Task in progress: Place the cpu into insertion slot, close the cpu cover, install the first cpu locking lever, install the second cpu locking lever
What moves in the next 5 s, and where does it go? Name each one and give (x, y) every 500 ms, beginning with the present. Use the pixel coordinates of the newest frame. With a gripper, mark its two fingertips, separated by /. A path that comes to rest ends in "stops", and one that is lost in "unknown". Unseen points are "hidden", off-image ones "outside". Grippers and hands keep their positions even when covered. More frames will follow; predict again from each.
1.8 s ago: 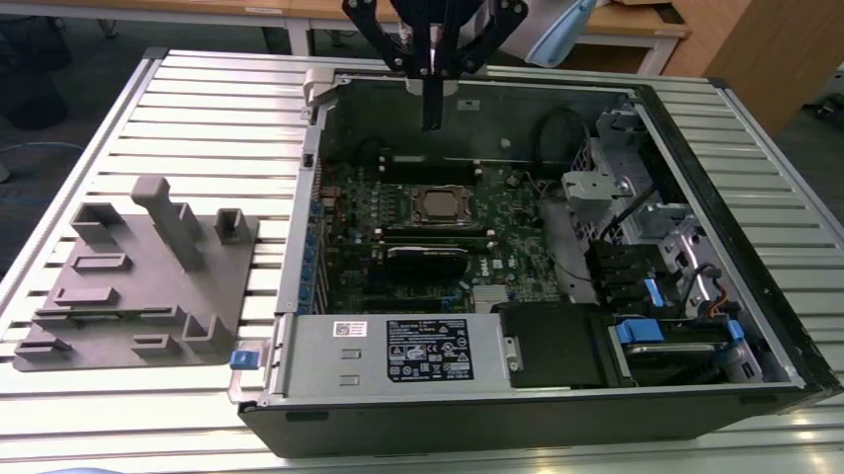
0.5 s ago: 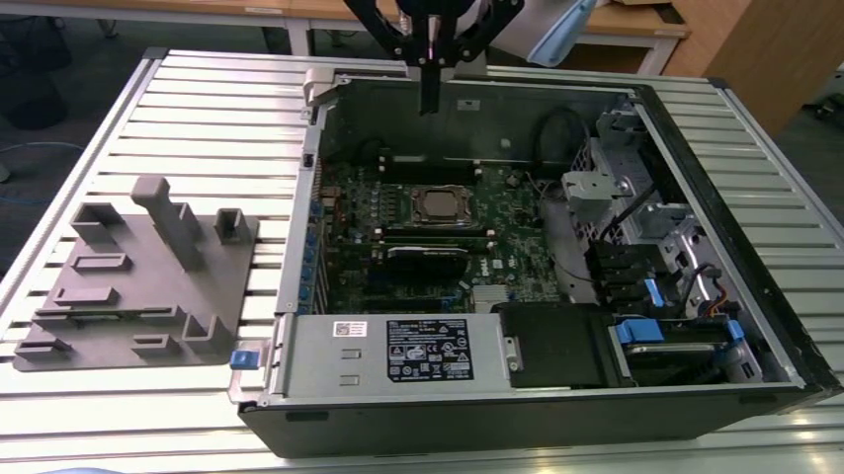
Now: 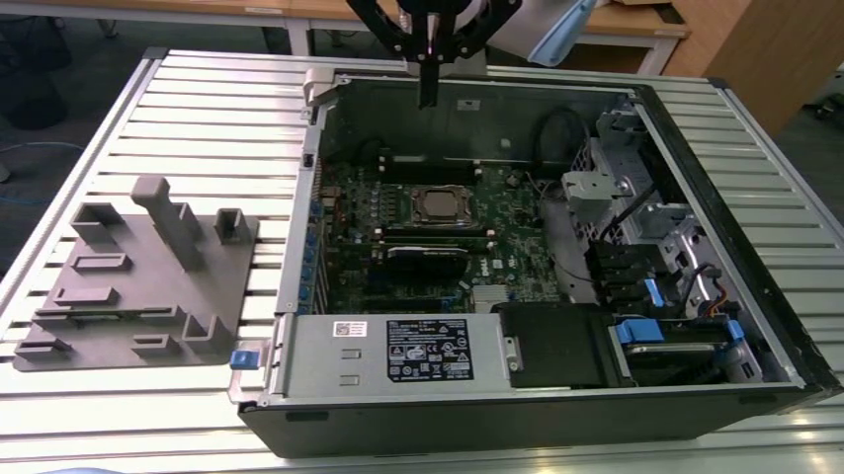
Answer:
gripper: (428, 118)/(427, 118) (428, 117)/(427, 117) (427, 115)/(427, 115) (427, 118)/(426, 118) (426, 126)/(425, 126) (425, 131)/(425, 131) stops

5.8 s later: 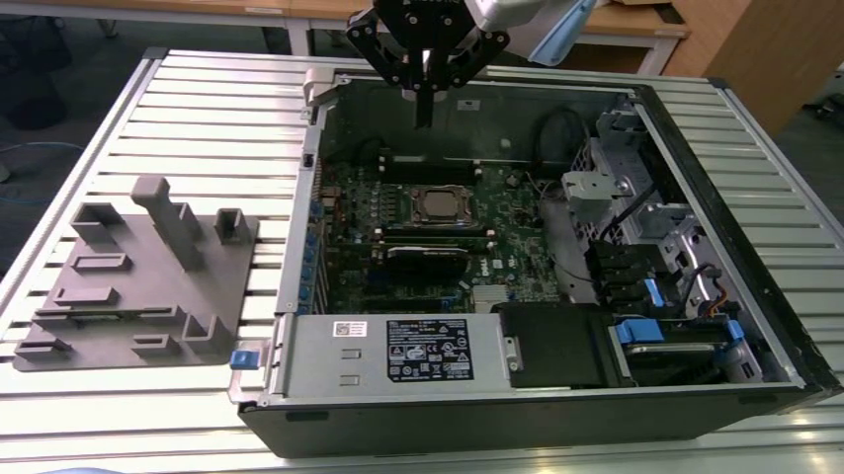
gripper: (424, 136)/(423, 136) (424, 137)/(423, 137) (424, 138)/(423, 138) (423, 134)/(423, 134) (423, 138)/(422, 138) (422, 135)/(422, 135) (422, 141)/(421, 141) (424, 146)/(424, 146) (435, 148)/(434, 148) (448, 149)/(448, 149) (458, 152)/(457, 152)

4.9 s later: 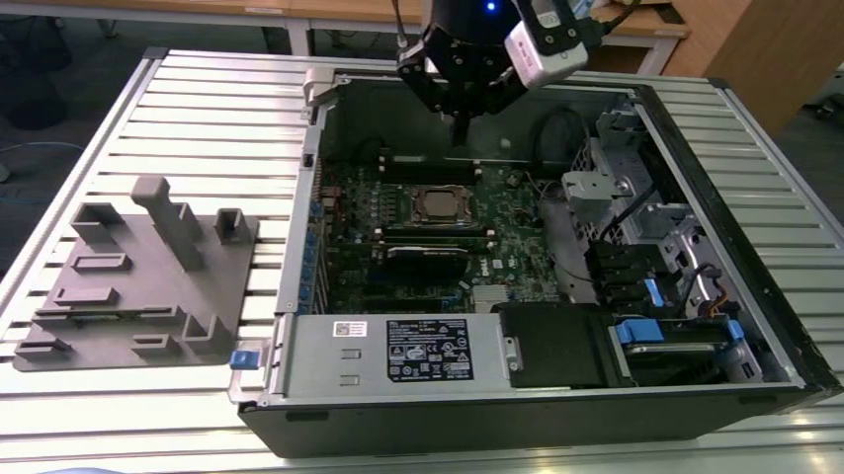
gripper: (457, 151)/(456, 151) (458, 157)/(457, 157) (457, 163)/(457, 163) (457, 164)/(457, 164) (456, 167)/(456, 167) (455, 173)/(455, 173) (455, 174)/(455, 174) (454, 180)/(454, 180) (453, 184)/(452, 184) stops

